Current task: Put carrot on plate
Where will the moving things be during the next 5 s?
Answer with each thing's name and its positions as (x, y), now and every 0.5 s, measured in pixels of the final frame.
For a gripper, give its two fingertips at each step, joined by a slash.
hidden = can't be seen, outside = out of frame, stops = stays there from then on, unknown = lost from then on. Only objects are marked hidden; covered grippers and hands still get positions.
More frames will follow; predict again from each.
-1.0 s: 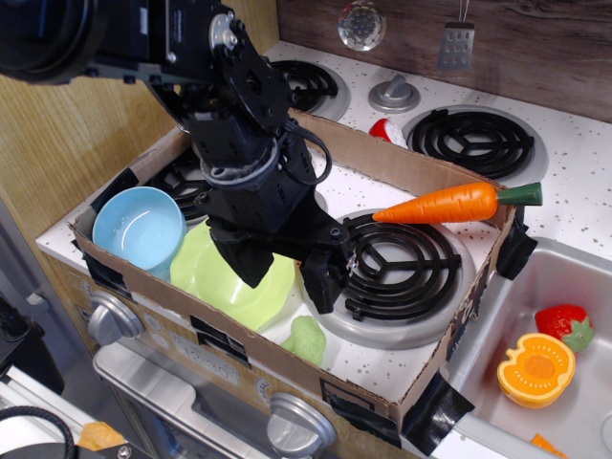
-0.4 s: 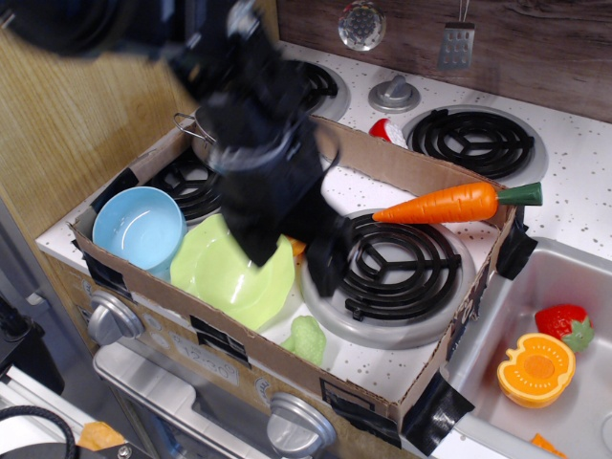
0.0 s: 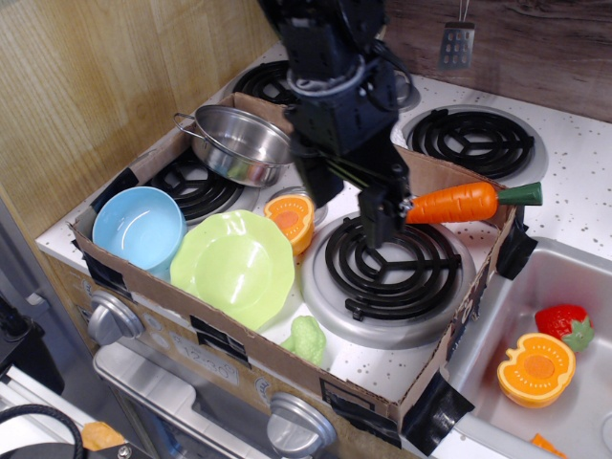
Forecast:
orange toy carrot: (458, 204) (458, 204) (458, 204) (456, 203) (453, 197) (433, 179) (361, 179) (270, 201) (222, 231) (224, 265) (231, 306)
light green toy broccoli: (305, 341) (305, 341) (305, 341) (305, 341) (305, 341) (305, 341) (305, 341) (305, 341) (305, 341) (311, 345) (322, 350)
black robot gripper: (320, 204)/(379, 245) (399, 205)/(432, 259) (427, 182)/(447, 232) (444, 198)/(459, 238) (447, 197)/(457, 232) (432, 183)/(439, 220) (366, 183)/(371, 220) (275, 206)/(279, 242) (224, 238)/(229, 275) (224, 226)/(230, 267) (226, 192)/(235, 239)

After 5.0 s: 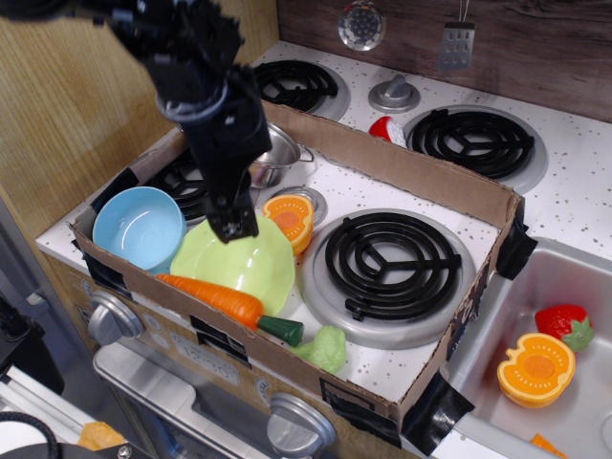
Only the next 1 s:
black robot gripper: (226, 192)/(235, 239) (235, 181)/(243, 228) (239, 178)/(249, 225)

